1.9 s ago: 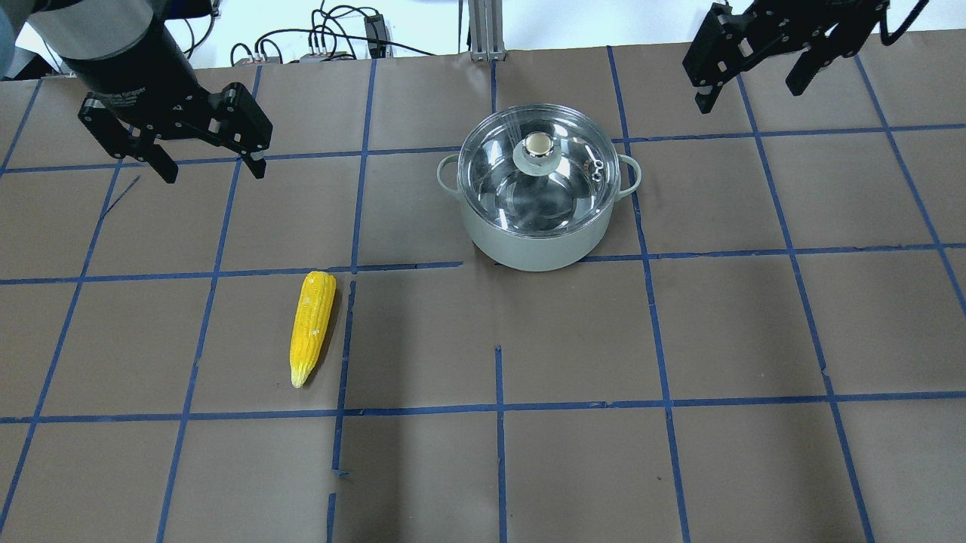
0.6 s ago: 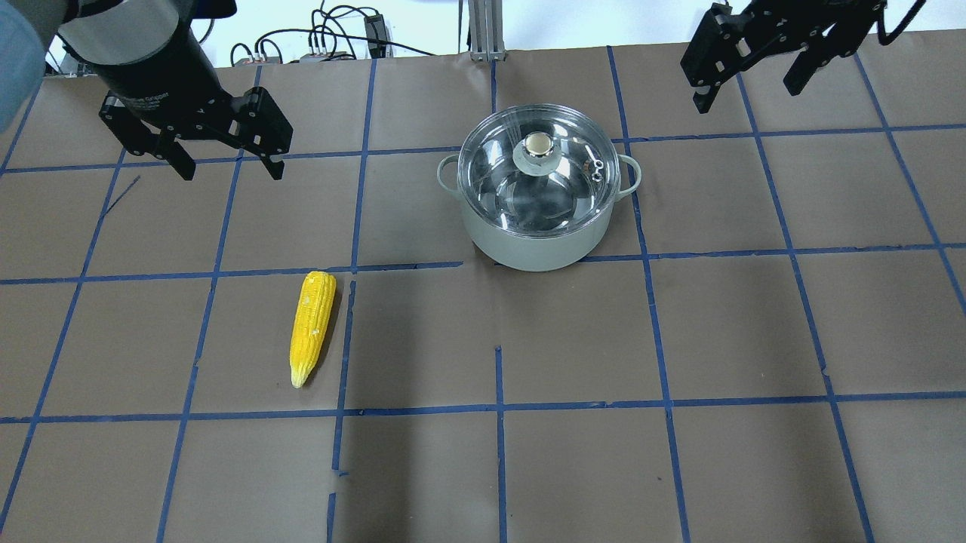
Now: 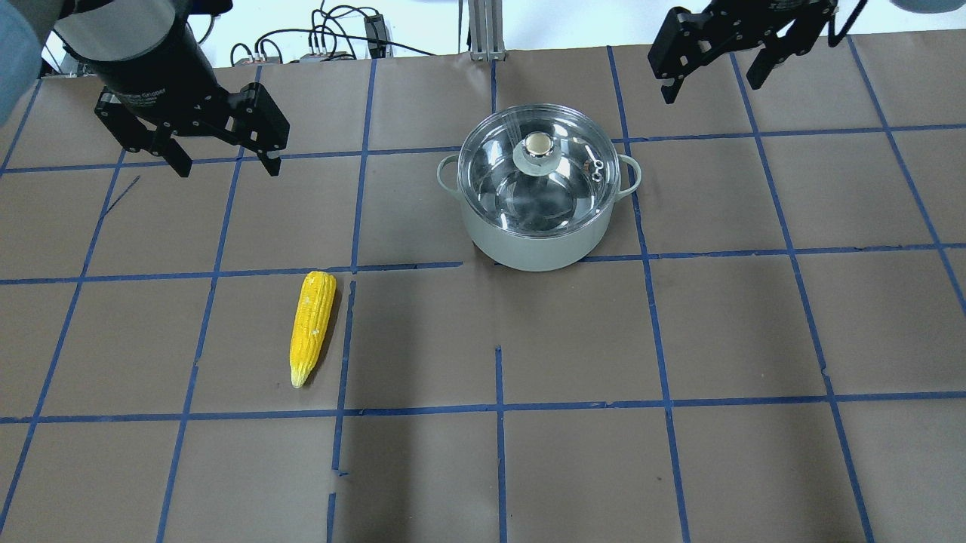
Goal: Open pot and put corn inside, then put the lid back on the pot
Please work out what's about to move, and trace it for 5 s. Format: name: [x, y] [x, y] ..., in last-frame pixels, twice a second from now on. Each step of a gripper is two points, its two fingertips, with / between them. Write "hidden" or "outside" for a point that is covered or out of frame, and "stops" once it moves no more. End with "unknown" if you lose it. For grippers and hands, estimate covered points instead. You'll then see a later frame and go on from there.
glass pot lid: [539, 169] [539, 169] [539, 169] [539, 169] [539, 169] [539, 169] [539, 168] [540, 168] [542, 164] [555, 141] [625, 103]
robot's left gripper: [190, 169]/[273, 168] [191, 171]/[273, 170] [192, 172]/[274, 170] [192, 174]/[273, 172] [193, 173]/[274, 172] [195, 174]/[275, 172] [193, 174]/[274, 173] [191, 171]/[272, 170] [188, 168]/[270, 168] [188, 173]/[270, 172] [239, 218]/[307, 219]
robot's right gripper: [667, 99]/[746, 86] [580, 104]/[651, 92] [532, 125]/[596, 113] [519, 135]/[579, 123] [509, 143]/[566, 131] [512, 149]/[564, 136] [515, 153]/[563, 141] [523, 154]/[554, 146] [524, 149]/[555, 141] [537, 120]/[571, 112] [611, 70]/[652, 60]

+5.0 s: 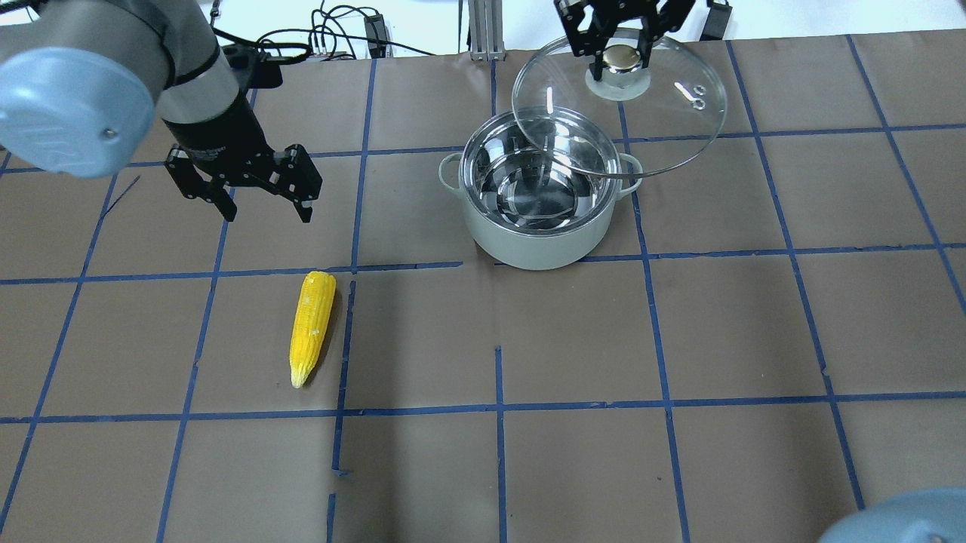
glass pot lid: [619, 104] [682, 96] [746, 89] [794, 82] [827, 77] [802, 81] [772, 99] [766, 101] [765, 101] [764, 92] [752, 63]
yellow corn cob: [311, 327] [311, 327] [311, 327] [306, 323] [301, 306] [350, 231] [451, 178] [503, 171] [520, 174] [536, 179] [547, 182]
robot's left gripper: [234, 214]/[303, 215] [252, 264]/[310, 268] [280, 301]/[331, 304] [281, 305]/[323, 312] [290, 289]/[313, 292] [341, 209]/[359, 207] [441, 151]/[458, 148] [496, 142]/[513, 140] [506, 149]/[524, 148] [486, 148]/[530, 147] [431, 124]/[491, 122]
robot's right gripper: [600, 75]/[640, 65] [705, 43]/[752, 34] [742, 45]/[793, 36] [771, 40]/[822, 35] [815, 34]/[866, 32] [787, 41]/[834, 39] [756, 66]/[797, 64] [753, 69]/[792, 67] [752, 68]/[792, 66] [752, 64]/[791, 62] [742, 31]/[782, 27]

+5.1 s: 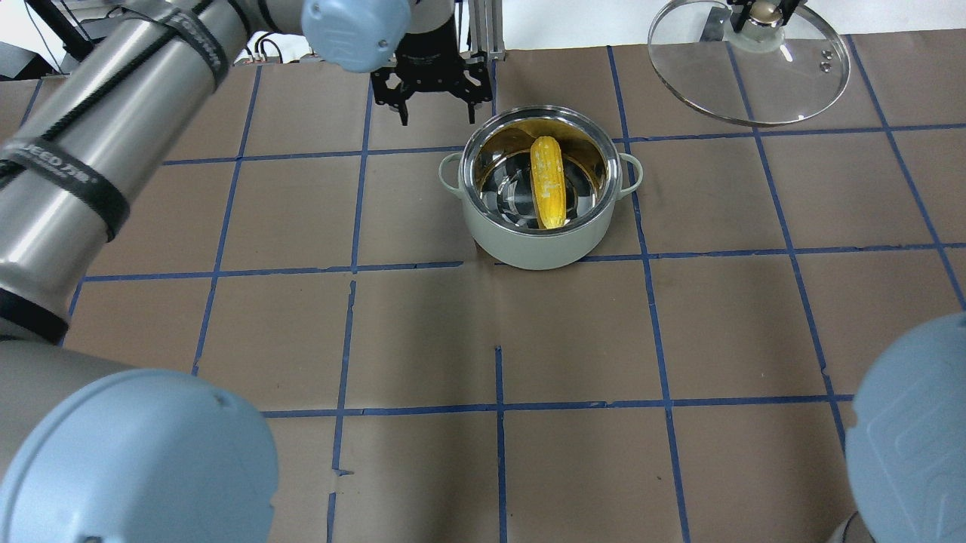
glass pot lid: [749, 56] [690, 88] [631, 121] [575, 151] [563, 157] [550, 163] [540, 167] [545, 164] stops
robot's left gripper: [406, 118]/[467, 116] [248, 104]/[322, 99] [182, 179]/[265, 170] [185, 196]/[267, 188] [168, 180]/[252, 177] stops
robot's right gripper: [737, 28]/[776, 23] [668, 48]/[706, 41] [598, 101]/[634, 93] [558, 131]/[592, 123] [537, 145]/[569, 137] [522, 150]/[553, 143] [522, 150]/[553, 143] [529, 148]/[559, 140] [531, 150]/[561, 142] stops

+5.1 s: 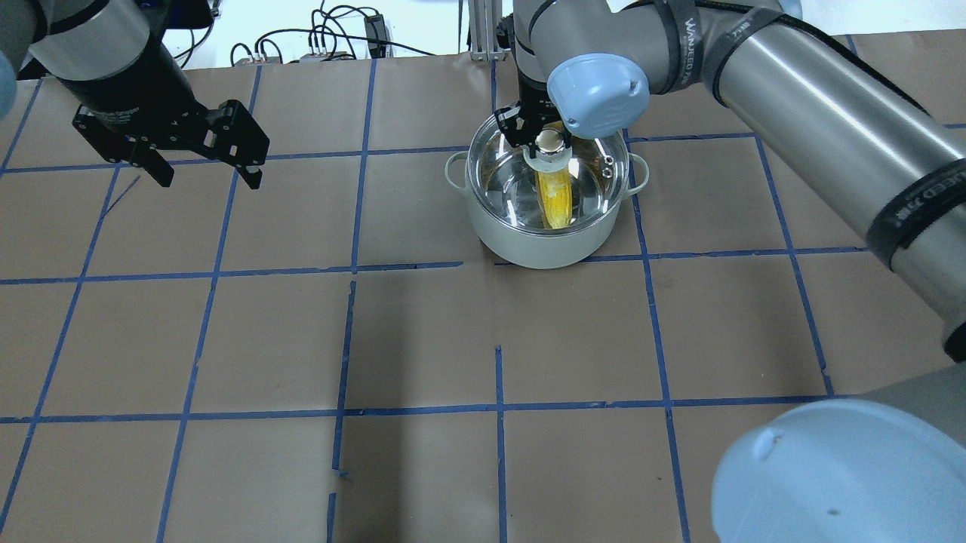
robot's left gripper: [172, 179]/[254, 180] [172, 180]/[254, 181] [172, 181]/[254, 182] [172, 181]/[254, 182] [170, 178]/[253, 179] [171, 167]/[254, 168] [171, 170]/[254, 170] [173, 174]/[256, 175] [171, 165]/[254, 164] [173, 163]/[255, 156] [173, 163]/[256, 155]
robot's right gripper: [533, 155]/[564, 146] [535, 153]/[566, 144] [530, 152]/[570, 141] [524, 141]/[571, 128] [548, 92]/[603, 80] [637, 55]/[708, 41] [686, 86]/[766, 74] [714, 117]/[801, 104] [724, 119]/[814, 105] [724, 118]/[814, 104] [718, 126]/[806, 112]

